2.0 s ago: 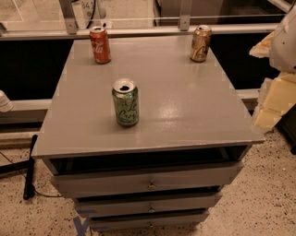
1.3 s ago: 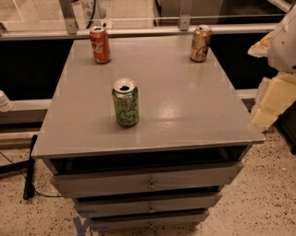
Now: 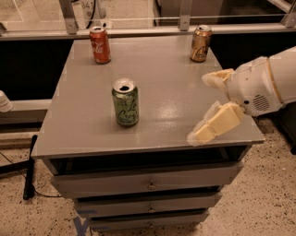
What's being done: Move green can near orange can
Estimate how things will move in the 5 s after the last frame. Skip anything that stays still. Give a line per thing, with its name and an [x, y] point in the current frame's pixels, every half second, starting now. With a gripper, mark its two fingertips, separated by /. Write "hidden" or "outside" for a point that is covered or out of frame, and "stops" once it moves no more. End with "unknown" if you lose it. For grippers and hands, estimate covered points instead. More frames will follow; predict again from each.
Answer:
green LaCroix can: [126, 103] [126, 103] [126, 103] [126, 103] [126, 103] [126, 103] [124, 103] [126, 104] [134, 101] [150, 94] [163, 85]
robot gripper: [191, 141]/[203, 78] [172, 147]/[187, 87] [160, 147]/[178, 89] [141, 140]/[162, 85] [118, 134]/[142, 81] [108, 133]/[131, 80] [103, 127]/[122, 83] [111, 116]/[123, 89] [121, 109]/[131, 88] [136, 102]/[146, 79] [149, 93]/[160, 70]

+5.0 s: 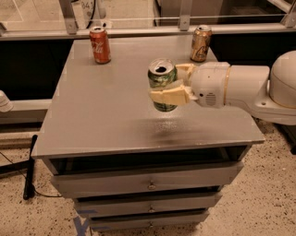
green LaCroix can: [163, 85] [178, 79] [192, 69] [207, 57] [210, 51] [212, 49] [216, 49] [217, 50] [214, 50] stops
robot gripper: [149, 93]/[160, 70] [164, 87]/[174, 63] [179, 75]/[188, 54] [193, 61]/[203, 44] [195, 54]/[206, 39] [198, 52]/[209, 38] [203, 50]/[213, 38] [204, 51]/[214, 40] [201, 50]/[211, 40] stops

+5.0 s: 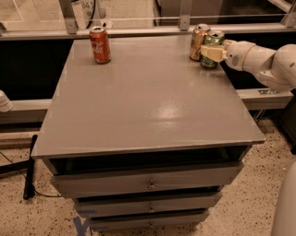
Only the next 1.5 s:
robot gripper: [200, 49]/[210, 40] [196, 53]/[212, 37] [194, 59]/[217, 34] [205, 63]/[232, 36]

